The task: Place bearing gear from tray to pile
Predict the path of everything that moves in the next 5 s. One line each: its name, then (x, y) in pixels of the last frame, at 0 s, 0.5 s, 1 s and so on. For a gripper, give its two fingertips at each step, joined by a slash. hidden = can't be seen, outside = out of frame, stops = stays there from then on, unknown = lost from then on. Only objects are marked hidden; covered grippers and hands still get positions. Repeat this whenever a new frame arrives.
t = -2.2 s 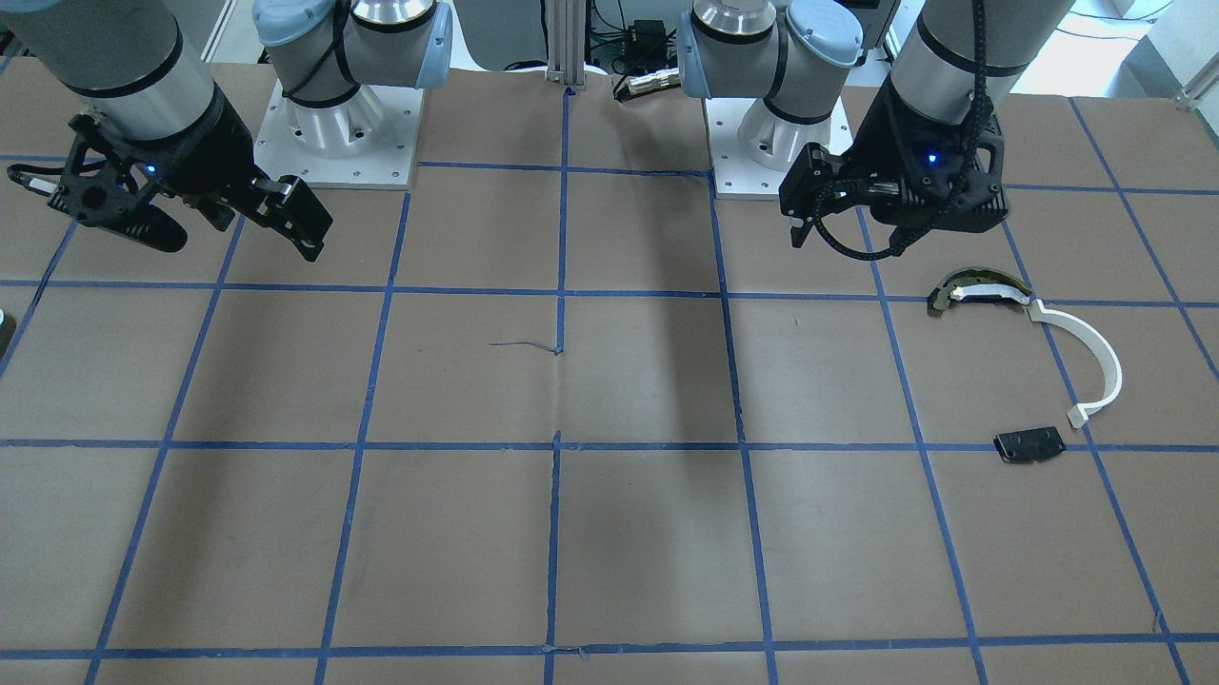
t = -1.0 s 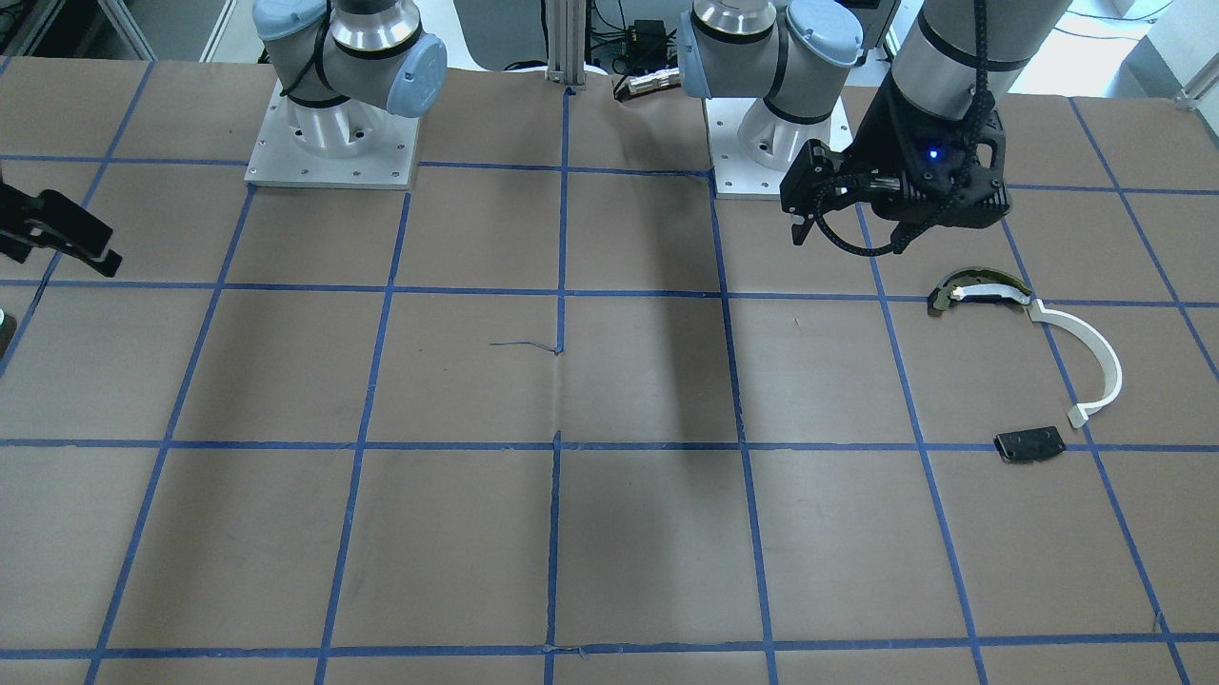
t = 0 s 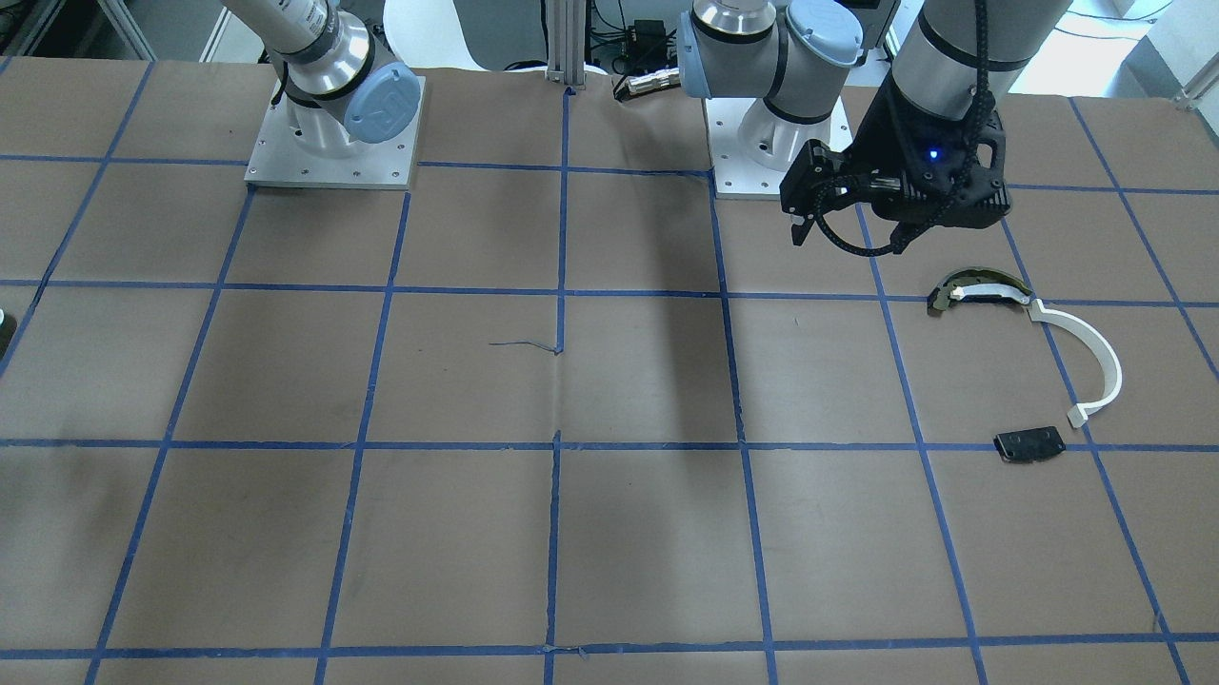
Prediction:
robot's right gripper: outside outside outside outside outside outside (49, 414)/(26, 421) (347, 425)/(327, 425) (535, 386)/(518, 385) (583, 369)/(566, 367) (576, 393)/(517, 391)

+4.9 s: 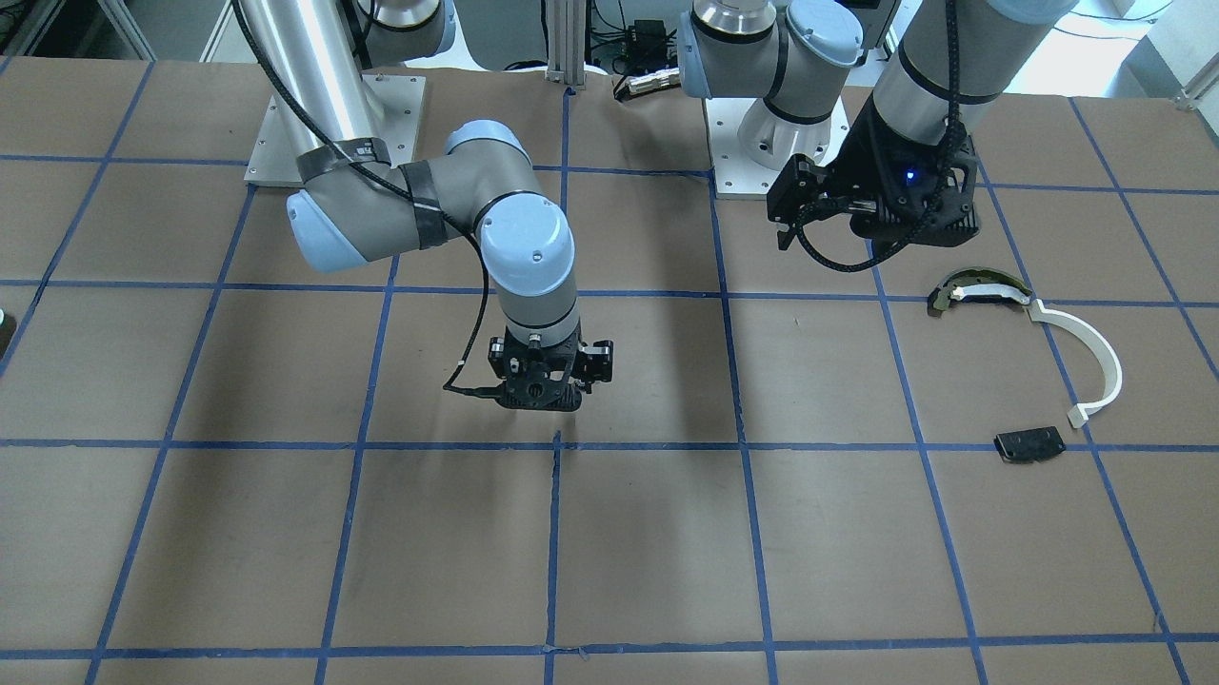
robot's left gripper: (868, 254)/(783, 246) (767, 287)/(686, 274) (672, 341)/(600, 334) (637, 369)/(570, 369) (615, 380)/(551, 381) (597, 380)/(539, 382) (580, 387)/(560, 387) (630, 403)/(608, 402) (846, 419)/(823, 414) (969, 405)/(947, 400) (993, 392)/(973, 389)
robot's right gripper: (583, 388)/(528, 385) (386, 439)/(311, 432) (103, 431)/(37, 407) outside outside outside outside outside outside outside outside

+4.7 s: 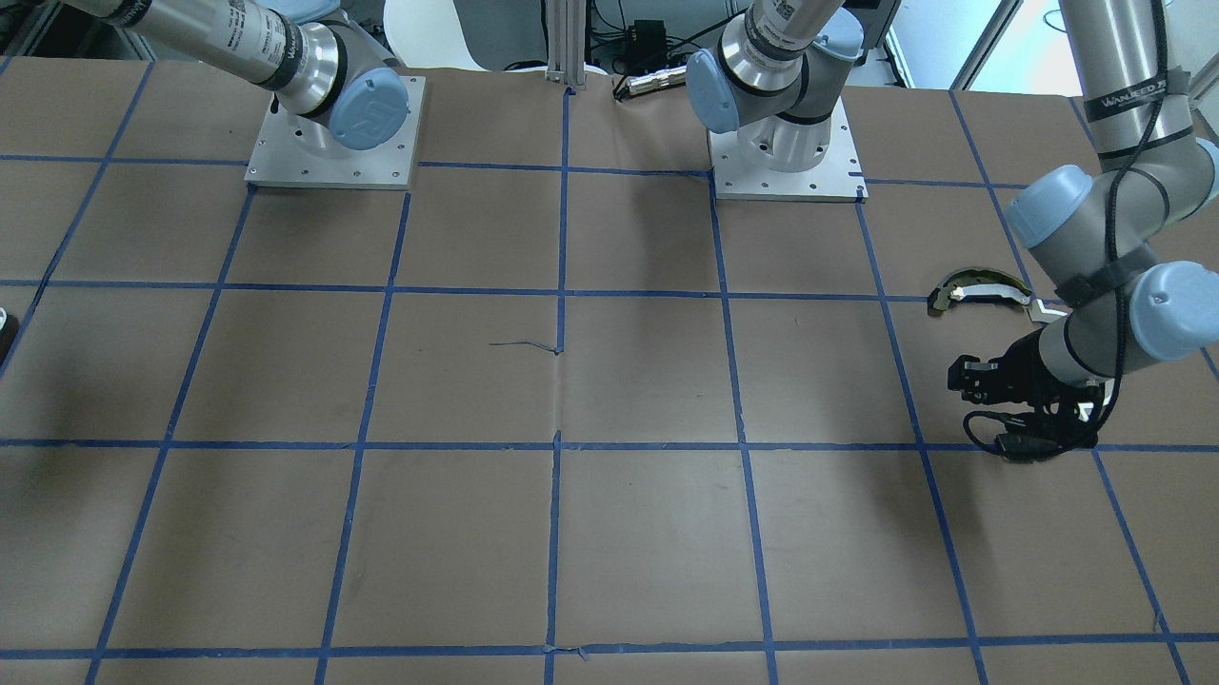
robot's left gripper: (979, 400)/(958, 395) (993, 393)/(971, 389) (1014, 398)/(974, 392) (977, 383)/(929, 380) (921, 389)/(865, 387) (889, 389)/(833, 397) (869, 384)/(807, 395) (758, 367)/(687, 376) (654, 382)/(585, 387) (643, 407)/(578, 410) (631, 409)/(572, 411)
robot's right gripper: outside outside outside (246, 474)/(230, 463) (488, 433)/(473, 424) (587, 401)/(573, 392) (593, 414)/(561, 392) (410, 443)/(345, 409) (268, 359)/(188, 330) (266, 325)/(183, 298) (276, 314)/(192, 287)

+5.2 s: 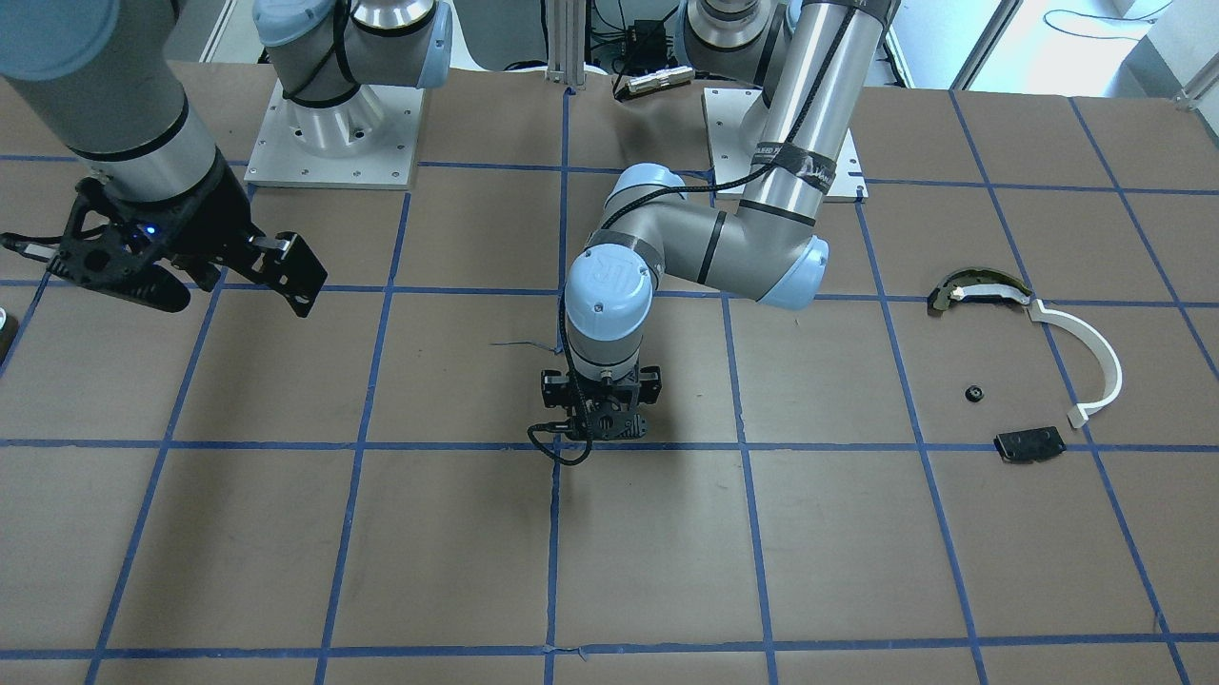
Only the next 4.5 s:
robot's left gripper: (627, 408)/(571, 410) (626, 405)/(575, 406) (611, 410)/(590, 411) (691, 433)/(668, 432) (885, 439)/(861, 435) (960, 426)/(939, 422) (963, 414)/(942, 410) (1003, 415)/(940, 403) (953, 371)/(870, 367) (872, 292)/(778, 285)
robot's right gripper: (303, 309)/(217, 285) (319, 300)/(231, 278) (321, 288)/(232, 272) (324, 277)/(234, 262) stops

